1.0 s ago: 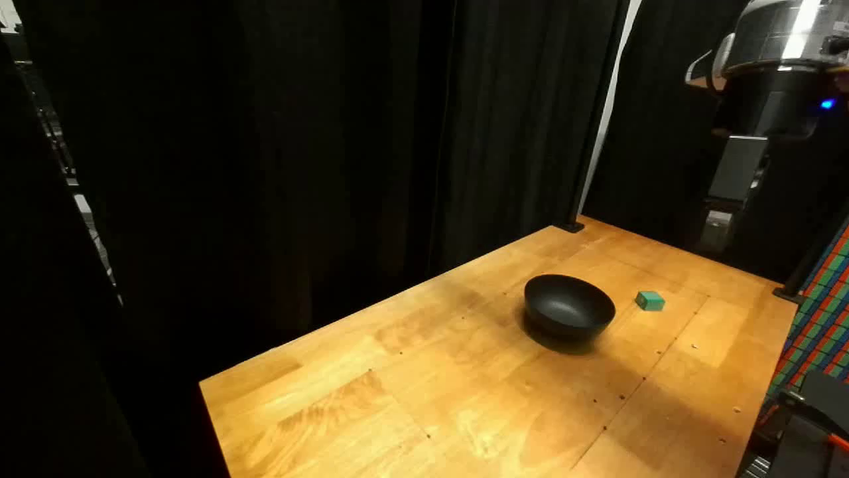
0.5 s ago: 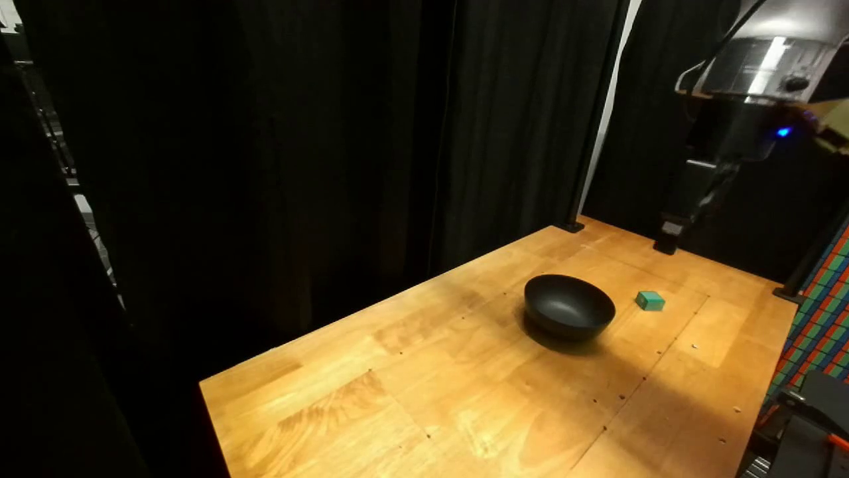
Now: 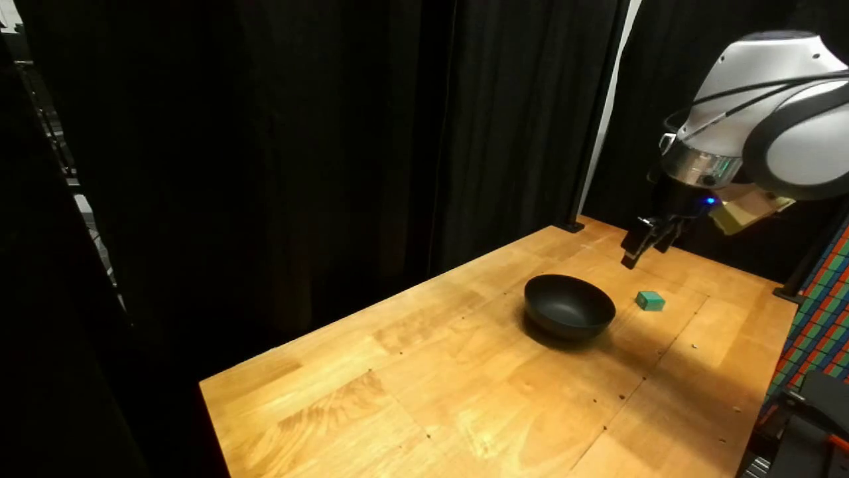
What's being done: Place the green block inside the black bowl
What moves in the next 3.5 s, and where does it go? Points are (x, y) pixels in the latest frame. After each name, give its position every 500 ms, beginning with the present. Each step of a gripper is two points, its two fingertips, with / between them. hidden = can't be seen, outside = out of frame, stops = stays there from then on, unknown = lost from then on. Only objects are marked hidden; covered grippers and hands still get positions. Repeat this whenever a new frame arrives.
green block: (650, 301) (650, 301) (650, 301) (649, 298) (651, 297) (652, 292) (636, 268) (596, 282)
gripper: (659, 251)/(629, 266) (674, 259)/(636, 270) (665, 296)/(624, 302) (658, 294)/(638, 296) (675, 292)/(637, 296) (669, 299)/(646, 301) (655, 269)/(632, 269) (614, 265)/(590, 257)

